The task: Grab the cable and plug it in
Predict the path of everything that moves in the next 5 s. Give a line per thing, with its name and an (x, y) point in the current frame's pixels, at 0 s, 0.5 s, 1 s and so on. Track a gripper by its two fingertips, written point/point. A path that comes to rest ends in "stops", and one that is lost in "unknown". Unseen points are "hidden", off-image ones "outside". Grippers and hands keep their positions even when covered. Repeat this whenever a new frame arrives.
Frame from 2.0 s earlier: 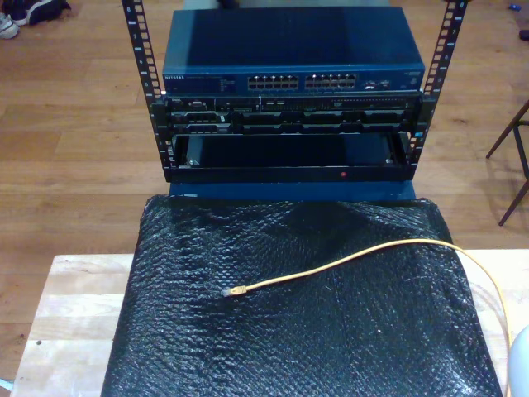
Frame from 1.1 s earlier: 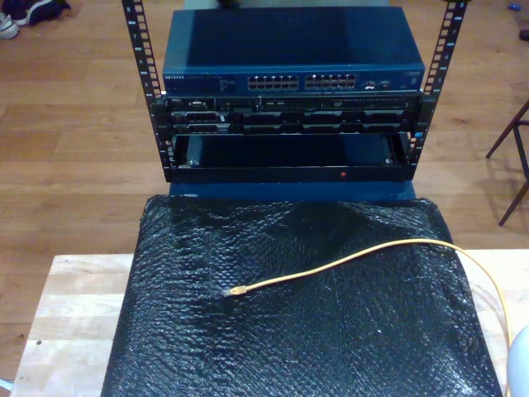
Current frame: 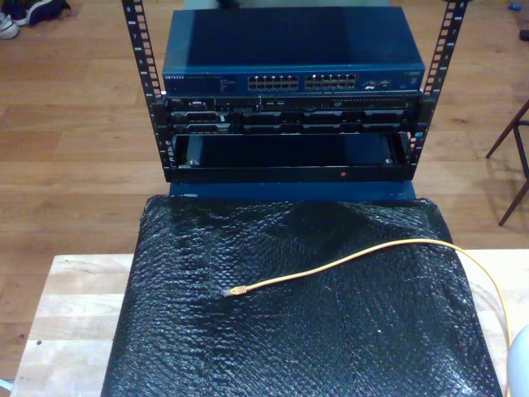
robot's left gripper: outside outside outside outside outside outside (34, 395)/outside (69, 369)/outside (84, 360)/outside stops
robot's right gripper: outside outside outside outside outside outside outside outside (527, 238)/(513, 190) (453, 235)/(440, 189) (388, 239)/(377, 193)

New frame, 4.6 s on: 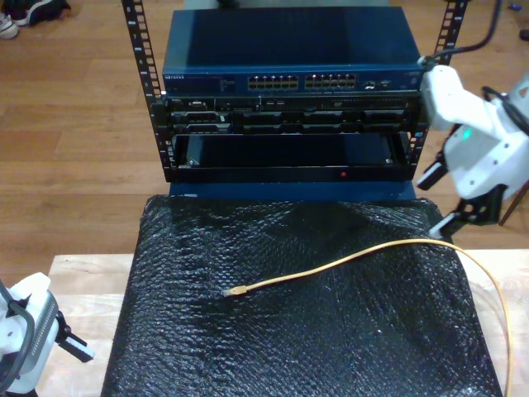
robot's right gripper: (442, 234)/(431, 189) (376, 243)/(365, 197) (335, 262)/(322, 218) (318, 268)/(306, 225) (303, 277)/(292, 232) (279, 305)/(275, 260) (262, 311)/(258, 267) (252, 305)/(249, 272) (254, 305)/(250, 278) (252, 300)/(249, 279) (251, 297)/(249, 281)

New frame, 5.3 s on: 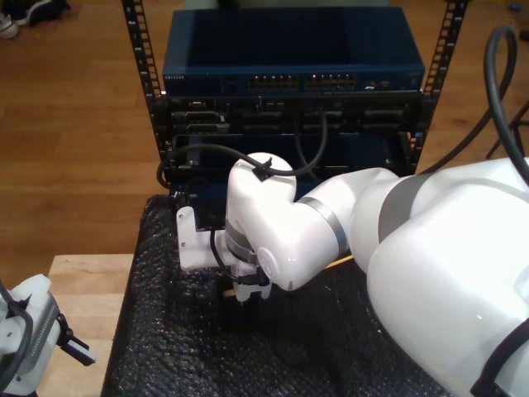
yellow ethernet cable: (395, 244) (395, 245) (396, 245) (403, 250) (413, 265) (424, 283) (424, 298) (419, 299) (417, 289) (419, 278) (416, 278)
robot's left gripper: (84, 363)/outside (84, 363)/outside (85, 363)/outside (88, 355)/outside (151, 313)/(133, 370) (217, 295)/(200, 347) (245, 266)/(232, 315) (270, 243)/(264, 292) (286, 228)/(280, 278) (293, 230)/(288, 275) (294, 226)/(290, 269)
robot's right gripper: (252, 297)/(250, 283) (252, 294)/(250, 285) (251, 290)/(250, 283) (288, 265)/(287, 259) (322, 272)/(322, 265) (346, 275)/(346, 268) (352, 287)/(352, 280) (344, 278)/(344, 271) (330, 259)/(331, 252) (338, 241)/(339, 235) (334, 244)/(334, 238)

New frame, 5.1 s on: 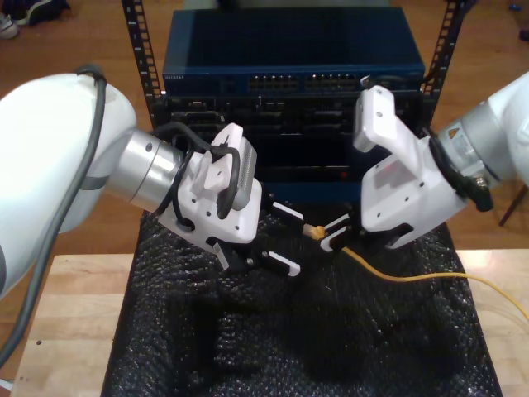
yellow ethernet cable: (416, 278) (411, 280) (409, 281) (408, 281) (408, 279) (410, 278) (411, 277) (411, 275) (412, 274) (412, 272) (421, 260)
robot's left gripper: (293, 225)/(290, 268) (289, 225)/(286, 265) (290, 233)/(288, 260) (290, 229)/(290, 249) (289, 229)/(289, 249) (285, 230)/(285, 247) (288, 233)/(287, 251) (289, 236)/(288, 248) (291, 241)/(291, 246) (291, 240)/(291, 246) (282, 214)/(282, 219)
robot's right gripper: (331, 245)/(332, 239) (323, 252)/(323, 245) (317, 256)/(318, 249) (316, 255)/(317, 248) (313, 250)/(314, 244) (318, 247)/(318, 241) (318, 248)/(318, 242) (318, 248)/(319, 241) (318, 248)/(319, 242) (317, 248)/(317, 218) (342, 229)/(335, 176)

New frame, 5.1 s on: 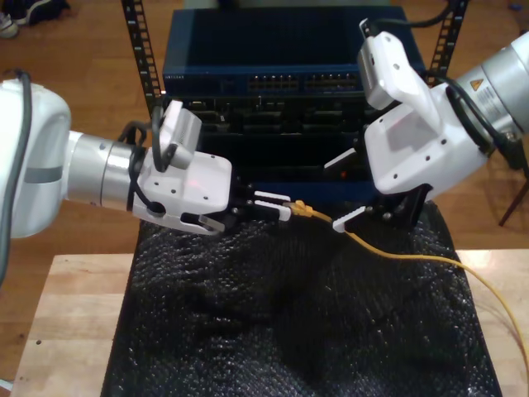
yellow ethernet cable: (423, 257) (419, 255) (416, 252) (413, 252) (412, 254) (410, 255) (408, 257) (406, 260) stops
robot's left gripper: (281, 211)/(281, 215) (278, 212)/(277, 216) (257, 202)/(256, 204) (252, 206)/(250, 208) (250, 209)/(247, 211) (249, 202)/(245, 204) (246, 203)/(242, 205) (246, 204)/(241, 205) stops
robot's right gripper: (342, 226)/(335, 174) (350, 220)/(338, 157) (319, 216)/(304, 146) (309, 220)/(293, 144) (312, 227)/(297, 152) (295, 244)/(277, 174) (294, 227)/(281, 163) (289, 221)/(277, 167) (286, 222)/(275, 170) (279, 221)/(268, 172) (276, 218)/(266, 177)

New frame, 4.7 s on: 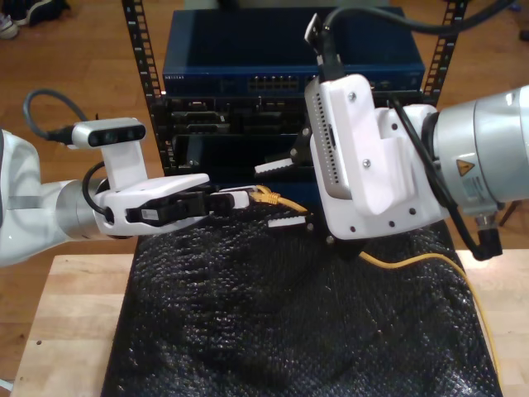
yellow ethernet cable: (405, 262) (404, 262) (402, 261) (399, 258) (397, 254) (397, 250) (397, 246) (397, 242) (398, 238) (399, 234) (400, 232)
robot's left gripper: (244, 204)/(240, 206) (243, 205)/(238, 207) (240, 199)/(235, 201) (237, 197)/(231, 198) (234, 191)/(229, 192) (235, 192)/(229, 194) (235, 192)/(229, 194) (237, 193)/(231, 194) (236, 192)/(231, 194) (236, 192)/(231, 194) (237, 191)/(226, 194)
robot's right gripper: (279, 220)/(268, 174) (269, 221)/(259, 178) (266, 215)/(256, 173) (268, 209)/(258, 165) (268, 205)/(260, 165) (267, 195)/(261, 168) (268, 190)/(263, 163) (267, 190)/(262, 163) (266, 188)/(262, 166) (264, 185)/(261, 171) (263, 183)/(261, 172)

